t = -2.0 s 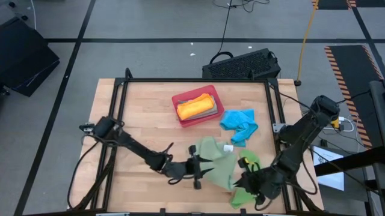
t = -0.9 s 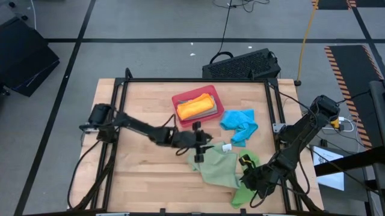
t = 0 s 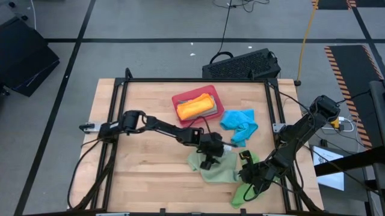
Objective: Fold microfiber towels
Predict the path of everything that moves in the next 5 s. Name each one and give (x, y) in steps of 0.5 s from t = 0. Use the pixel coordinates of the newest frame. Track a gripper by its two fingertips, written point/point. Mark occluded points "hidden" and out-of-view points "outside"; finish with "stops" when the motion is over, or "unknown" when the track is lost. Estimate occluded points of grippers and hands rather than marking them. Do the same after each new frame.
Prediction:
pale green towel: (215, 164) (214, 163) (208, 164) (205, 164) stops
robot's left gripper: (222, 157)/(219, 163) (207, 154)/(207, 155) (181, 176)/(181, 176) (176, 174)/(177, 182) (182, 174)/(183, 182) (194, 175)/(195, 184) (192, 173)/(193, 178) (192, 175)/(193, 179) (192, 176)/(193, 178) stops
robot's right gripper: (239, 175)/(239, 175) (235, 170)/(235, 170) (228, 159)/(228, 159) (227, 160)/(227, 160) (227, 160)/(227, 160) (227, 161)/(227, 161) (226, 161)/(226, 161) (226, 161)/(226, 161) (226, 161)/(226, 161) (228, 162)/(227, 162) (228, 164)/(228, 163)

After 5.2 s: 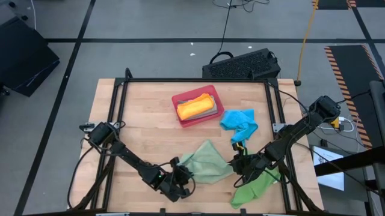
pale green towel: (205, 164) (205, 164) (205, 164) (205, 164) (205, 164) (205, 164) (205, 164) (201, 158) (194, 145) (191, 150) (190, 167)
robot's left gripper: (194, 173)/(194, 175) (193, 170)/(195, 176) (194, 171)/(195, 174) (194, 171)/(195, 174) (193, 170)/(195, 174) (190, 170)/(192, 175) (192, 174)/(193, 176) (186, 162)/(186, 162) (164, 122)/(164, 123) (166, 166)/(166, 166) (166, 190)/(166, 191)
robot's right gripper: (228, 164)/(228, 163) (228, 164)/(228, 163) (228, 164)/(228, 163) (228, 164)/(228, 163) (228, 164)/(228, 164) (228, 164)/(228, 164) (228, 164)/(228, 164) (225, 149)/(225, 149) (234, 118)/(234, 118) (229, 147)/(229, 147) (228, 169)/(228, 169)

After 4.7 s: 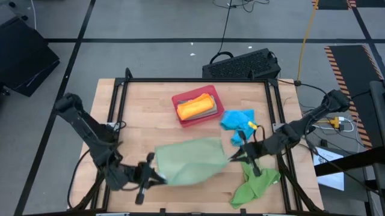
pale green towel: (190, 161) (191, 171) (192, 176) (191, 174) stops
robot's left gripper: (168, 183)/(168, 183) (167, 191)/(167, 192) (171, 197)/(171, 197) (165, 175)/(166, 176) (165, 173)/(165, 174) (167, 170)/(167, 170) (163, 166)/(163, 166) (159, 160)/(160, 161) (150, 154)/(151, 155) (152, 158)/(157, 161) (154, 157)/(161, 164)
robot's right gripper: (229, 161)/(229, 161) (227, 173)/(227, 173) (227, 178)/(227, 178) (215, 153)/(215, 153) (216, 149)/(216, 149) (216, 147)/(215, 147) (215, 144)/(215, 139) (218, 146)/(218, 140) (220, 146)/(220, 141) stops

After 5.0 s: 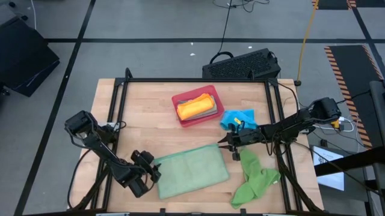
robot's left gripper: (154, 157)/(161, 164) (155, 160)/(156, 161) (154, 158)/(154, 159) (153, 157)/(156, 160) (154, 157)/(158, 161) (160, 162)/(163, 167) (172, 173)/(174, 179) (174, 177)/(176, 183) (166, 179)/(168, 186) (168, 190)/(169, 197) (164, 190)/(164, 200)
robot's right gripper: (218, 147)/(218, 143) (216, 145)/(216, 144) (215, 140)/(215, 140) (215, 139)/(215, 139) (215, 138)/(215, 138) (216, 139)/(217, 134) (221, 161)/(220, 156) (218, 171)/(217, 168) (219, 172)/(218, 169) (219, 170)/(217, 165) (218, 170)/(217, 165)

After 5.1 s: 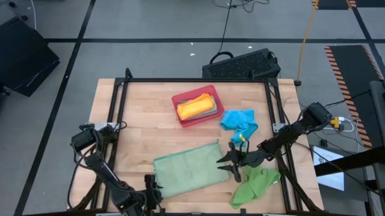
robot's left gripper: (163, 188)/(163, 198) (161, 189)/(160, 196) (159, 193)/(158, 198) (163, 191)/(161, 201) (162, 196)/(162, 196) (168, 187)/(168, 188) (171, 183)/(171, 184) (172, 183)/(172, 183) (168, 180)/(166, 188) (155, 168)/(153, 178) (157, 165)/(155, 173)
robot's right gripper: (217, 168)/(217, 163) (205, 168)/(205, 162) (192, 178)/(192, 173) (187, 180)/(187, 175) (185, 179)/(185, 174) (173, 191)/(174, 182) (174, 191)/(174, 181) (173, 187)/(174, 180) (173, 184)/(173, 184) stops

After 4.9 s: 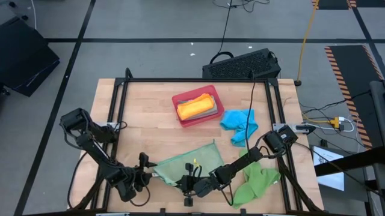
pale green towel: (191, 168) (191, 168) (188, 166) (176, 156) (170, 148) (179, 162) (185, 172) (186, 170) stops
robot's left gripper: (157, 165)/(155, 174) (158, 169)/(157, 172) (157, 171)/(157, 171) (152, 149)/(152, 149) (145, 137)/(145, 138) (158, 184)/(158, 184) (167, 187)/(167, 188) (171, 166)/(171, 166) (172, 157)/(172, 157) (173, 151)/(174, 155) (177, 153)/(178, 158)
robot's right gripper: (172, 185)/(173, 185) (172, 185)/(172, 184) (173, 182)/(173, 181) (170, 155)/(170, 155) (176, 138)/(176, 137) (190, 178)/(190, 177) (195, 187)/(195, 186) (196, 174)/(196, 174) (197, 163)/(197, 162) (196, 156)/(198, 151) (196, 155)/(198, 150)

